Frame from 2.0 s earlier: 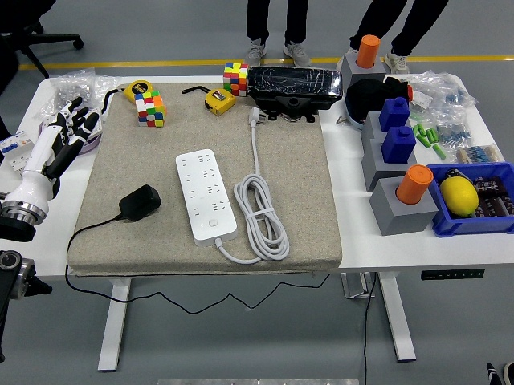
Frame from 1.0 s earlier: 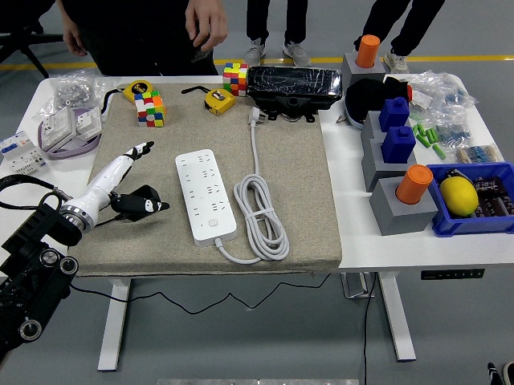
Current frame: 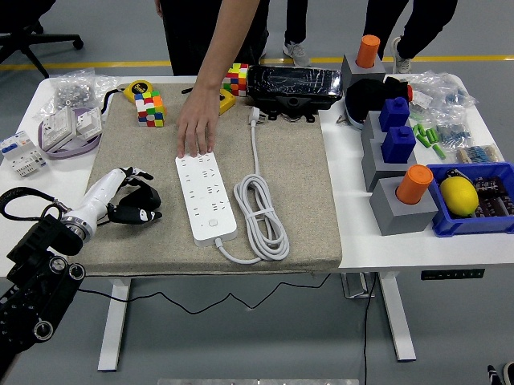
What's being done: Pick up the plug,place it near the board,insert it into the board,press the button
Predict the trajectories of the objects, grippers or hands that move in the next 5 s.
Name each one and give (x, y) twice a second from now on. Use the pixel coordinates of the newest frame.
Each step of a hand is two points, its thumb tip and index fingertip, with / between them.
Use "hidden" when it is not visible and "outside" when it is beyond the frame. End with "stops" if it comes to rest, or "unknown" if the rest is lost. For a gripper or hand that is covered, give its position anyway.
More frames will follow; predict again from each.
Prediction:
black power adapter plug: (140, 203) (140, 203) (141, 203) (143, 203) (144, 201) (148, 181) (153, 213) (153, 222) stops
five-fingered robot hand: (161, 215)/(153, 178) (156, 217)/(148, 182) (157, 212)/(146, 188) (161, 210)/(144, 190) (161, 207)/(144, 187) (166, 189)/(150, 166) (175, 165)/(171, 142) (172, 156)/(170, 136) (168, 146)/(149, 105) (156, 130)/(117, 67) (123, 101)/(93, 64)
human hand on the right: (178, 135)/(181, 156) (169, 141)/(180, 156) (170, 142)/(180, 157) (170, 142)/(180, 157) (170, 142)/(180, 157) (170, 142)/(180, 157) (170, 142)/(180, 157) (170, 142)/(180, 157) (170, 140)/(180, 157) (145, 114)/(154, 132) (87, 58)/(92, 68)
human hand on the left: (161, 10)/(162, 18) (149, 8)/(151, 15) (147, 7)/(149, 14) outside outside outside outside outside outside outside outside

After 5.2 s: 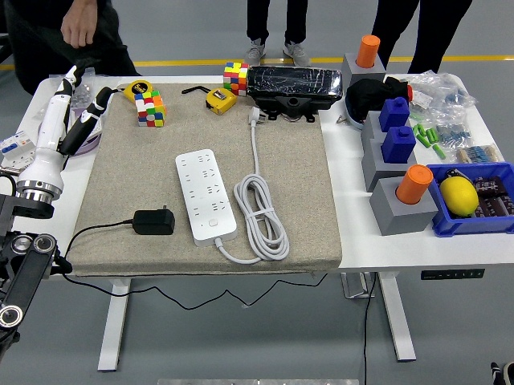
black power adapter plug: (153, 222) (153, 222) (153, 222) (152, 215) (147, 204) (145, 200) stops
five-fingered robot hand: (109, 90)/(83, 63) (97, 100)/(59, 69) (80, 119)/(66, 103) (73, 115)/(59, 99) (53, 105)/(35, 90) (30, 100)/(10, 85) (17, 94)/(2, 86) (11, 87)/(0, 88) (36, 93)/(20, 80) (133, 111)/(108, 64) (177, 178)/(152, 119)
human hand on the right: (64, 35)/(67, 43) (35, 13)/(42, 23) (130, 13)/(138, 17) (156, 3)/(161, 7) (157, 5)/(161, 9) (164, 17)/(170, 20) (168, 49)/(175, 55) (168, 92)/(174, 104) (174, 127)/(182, 149) (174, 133)/(183, 153) (168, 134)/(178, 157)
human hand on the left: outside outside (76, 84)/(80, 100) (140, 177)/(134, 191) (140, 193)/(137, 203) (81, 94)/(79, 99) outside outside outside outside outside

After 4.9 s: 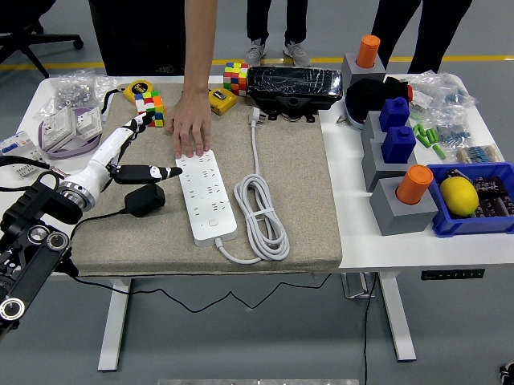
black power adapter plug: (145, 200) (145, 200) (145, 200) (145, 200) (145, 200) (145, 200) (145, 200) (145, 200) (148, 197) (155, 195) (165, 184)
five-fingered robot hand: (181, 171)/(153, 113) (161, 207)/(149, 144) (159, 215)/(154, 161) (156, 219)/(155, 175) (155, 218)/(150, 179) (154, 217)/(149, 185) (153, 216)/(149, 186) (154, 216)/(150, 186) (157, 213)/(153, 184) (165, 211)/(159, 181) (176, 200)/(169, 169)

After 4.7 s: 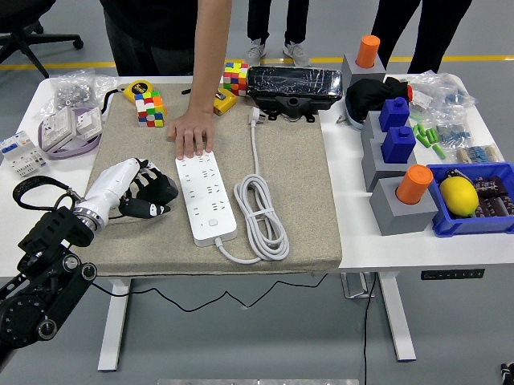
black power adapter plug: (158, 193) (170, 178) (190, 176) (201, 180) (197, 187) (187, 184) (183, 184) (181, 186) (179, 189) stops
five-fingered robot hand: (169, 209)/(162, 179) (181, 195)/(174, 162) (199, 193)/(196, 159) (208, 198)/(209, 163) (203, 205)/(207, 171) (193, 202)/(197, 168) (190, 202)/(193, 168) (187, 203)/(191, 170) (185, 206)/(189, 173) stops

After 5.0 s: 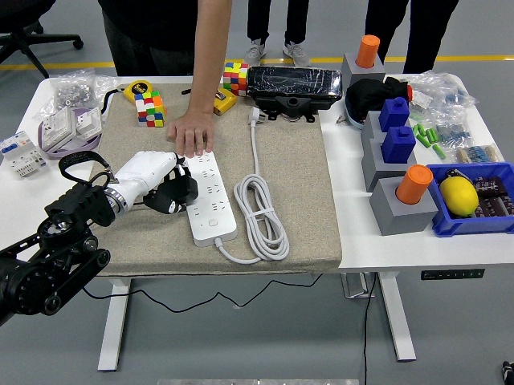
five-fingered robot hand: (185, 208)/(190, 176) (183, 208)/(188, 176) (182, 209)/(187, 177) (180, 210)/(186, 177) (178, 209)/(190, 161) (187, 209)/(198, 156) (196, 132)/(184, 93) (112, 94)/(79, 83) (170, 165)/(142, 153) (195, 190)/(170, 182) (191, 195)/(168, 190)

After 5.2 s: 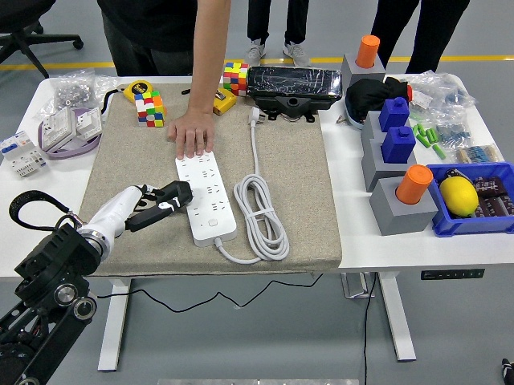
five-fingered robot hand: (187, 198)/(164, 193) (198, 199)/(172, 192) (206, 195)/(180, 187) (216, 186)/(188, 173) (212, 178)/(183, 165) (210, 185)/(181, 170) (205, 186)/(176, 172) (200, 187)/(171, 175) (198, 192)/(171, 184) (205, 195)/(176, 188) (211, 194)/(182, 187)

